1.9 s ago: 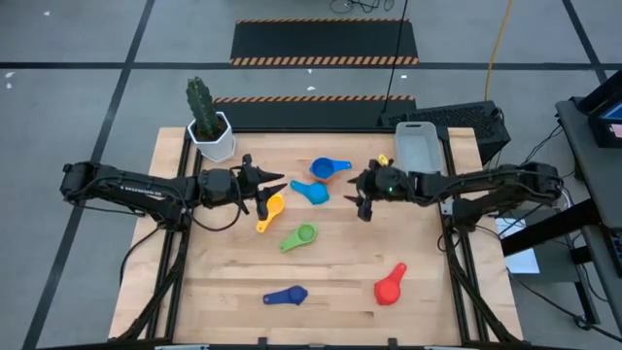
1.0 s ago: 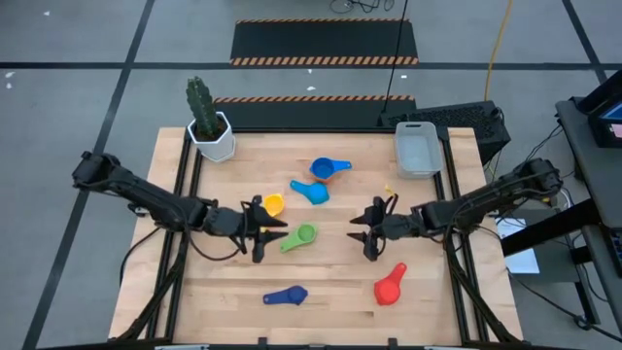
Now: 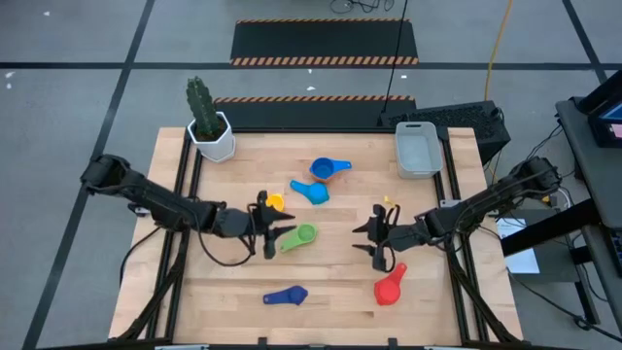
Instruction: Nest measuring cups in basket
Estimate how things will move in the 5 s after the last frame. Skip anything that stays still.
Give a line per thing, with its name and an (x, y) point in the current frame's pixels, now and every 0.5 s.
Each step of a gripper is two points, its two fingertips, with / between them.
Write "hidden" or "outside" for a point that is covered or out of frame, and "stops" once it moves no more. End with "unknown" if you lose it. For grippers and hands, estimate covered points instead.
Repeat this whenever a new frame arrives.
red measuring cup: (390, 287) (390, 287) (390, 287) (390, 287) (390, 287) (390, 287) (390, 287) (390, 287) (390, 287) (387, 287) (371, 279)
robot's left gripper: (295, 218)/(297, 226) (292, 198)/(294, 206) (293, 229)/(295, 236) (294, 227)/(297, 233) (292, 238)/(296, 244) (286, 233)/(290, 240) (293, 230)/(297, 235) (300, 228)/(304, 233) (300, 226)/(305, 231) (302, 216)/(307, 220) (302, 214)/(307, 219)
robot's right gripper: (352, 243)/(353, 231) (361, 243)/(362, 231) (357, 261)/(357, 250) (383, 262)/(385, 254) (406, 267)/(411, 260) (408, 266)/(414, 258) (401, 266)/(409, 260) (399, 270)/(404, 265) (402, 270)/(404, 267) (399, 265)/(400, 265) (388, 266)/(388, 266)

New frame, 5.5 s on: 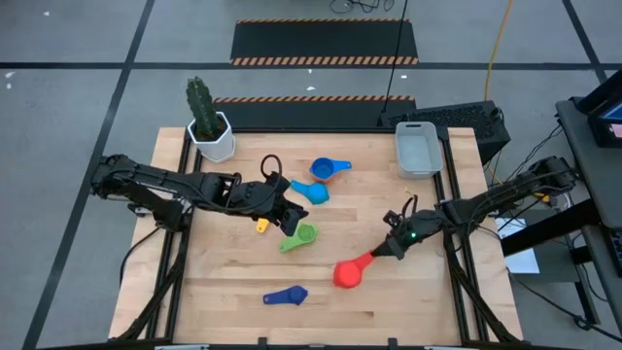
red measuring cup: (352, 270) (338, 243) (335, 201) (343, 170) (349, 149) (347, 150) (346, 145) (346, 140) stops
robot's left gripper: (303, 208)/(308, 212) (304, 203)/(309, 207) (307, 196)/(310, 200) (322, 166)/(323, 174) (321, 148)/(325, 157) (320, 144)/(324, 152) (321, 147)/(325, 155) (323, 141)/(327, 149) (322, 140)/(326, 148) (321, 135)/(325, 143) (320, 137)/(322, 141)
robot's right gripper: (370, 253)/(370, 253) (358, 223)/(358, 223) (358, 183)/(358, 183) (378, 143)/(378, 143) (381, 136)/(381, 136) (377, 137)/(377, 137) (374, 133)/(374, 133) stops

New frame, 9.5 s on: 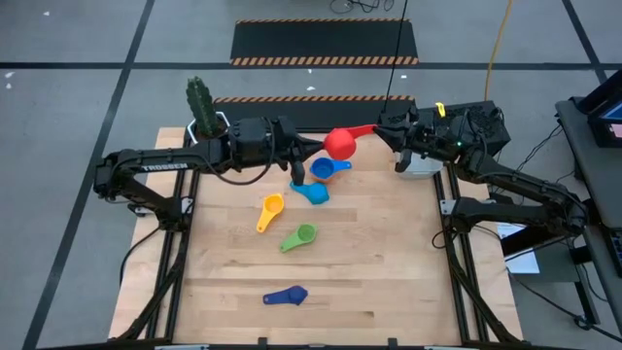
red measuring cup: (344, 140) (343, 139) (343, 137) (344, 138) (344, 139) (343, 147) (293, 191) (283, 215) (285, 226) stops
teal measuring cup: (312, 192) (312, 192) (312, 192) (312, 192) (312, 192) (312, 192) (300, 188) (290, 187) stops
yellow measuring cup: (271, 210) (271, 210) (271, 210) (271, 210) (271, 210) (271, 210) (270, 210) (262, 204) (257, 200) stops
robot's left gripper: (323, 145)/(324, 146) (319, 139)/(324, 148) (320, 142)/(322, 144) (320, 140)/(321, 140) (321, 142)/(321, 142) (322, 143)/(322, 143) (321, 145)/(321, 145) (305, 172)/(305, 172) (265, 218)/(268, 223) (266, 241)/(278, 247) (264, 239)/(278, 247)
robot's right gripper: (374, 127)/(374, 127) (374, 127)/(374, 127) (374, 127)/(374, 127) (374, 128)/(374, 126) (373, 130)/(373, 130) (372, 133)/(372, 130) (369, 143)/(370, 137) (369, 143)/(370, 138) (369, 146)/(369, 140) (368, 149)/(369, 145) (365, 157)/(365, 153)

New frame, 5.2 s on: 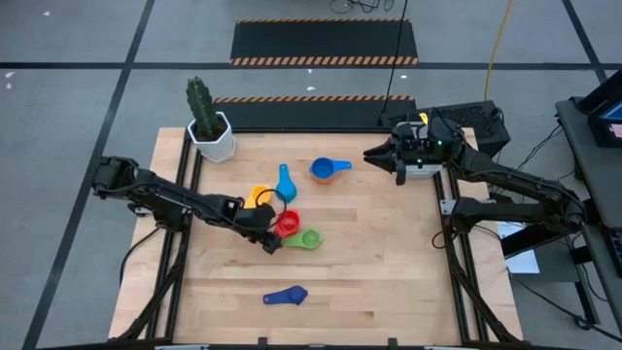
red measuring cup: (285, 226) (288, 226) (291, 209) (295, 169) (288, 133) (277, 118) (273, 116) stops
robot's left gripper: (270, 238)/(281, 246) (277, 240)/(282, 245) (285, 238)/(285, 238) (300, 197)/(300, 197) (297, 150)/(297, 150) (289, 136)/(289, 136) (287, 136)/(287, 136) stops
robot's right gripper: (364, 158)/(364, 153) (364, 157)/(364, 153) (365, 147)/(365, 144) (364, 136)/(364, 136) (340, 152)/(340, 152) (308, 150)/(308, 150) (301, 143)/(301, 144) (302, 139)/(303, 139) (299, 139)/(300, 139) (287, 143)/(287, 142) (287, 140)/(287, 140)

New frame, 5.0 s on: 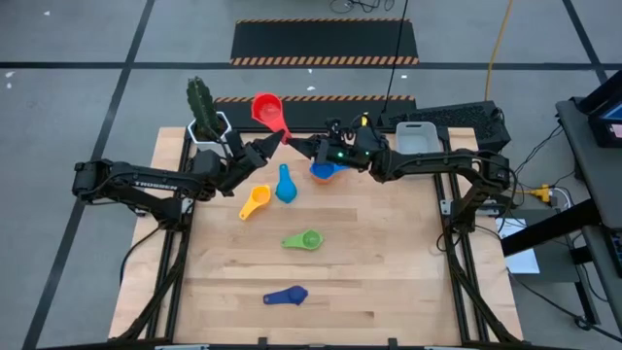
red measuring cup: (270, 115) (270, 116) (291, 106) (315, 116) (318, 129) (320, 143) (321, 152) (323, 163) stops
robot's left gripper: (284, 131)/(284, 131) (288, 137)/(288, 138) (290, 166)/(291, 167) stops
robot's right gripper: (287, 140)/(287, 140) (289, 136)/(289, 136) (312, 123)/(312, 123) (339, 125)/(339, 125) (343, 144)/(343, 144) (342, 147)/(342, 147) (342, 148)/(342, 148) (343, 162)/(343, 162) (341, 162)/(341, 162) (340, 160)/(340, 162) (340, 147)/(342, 145)

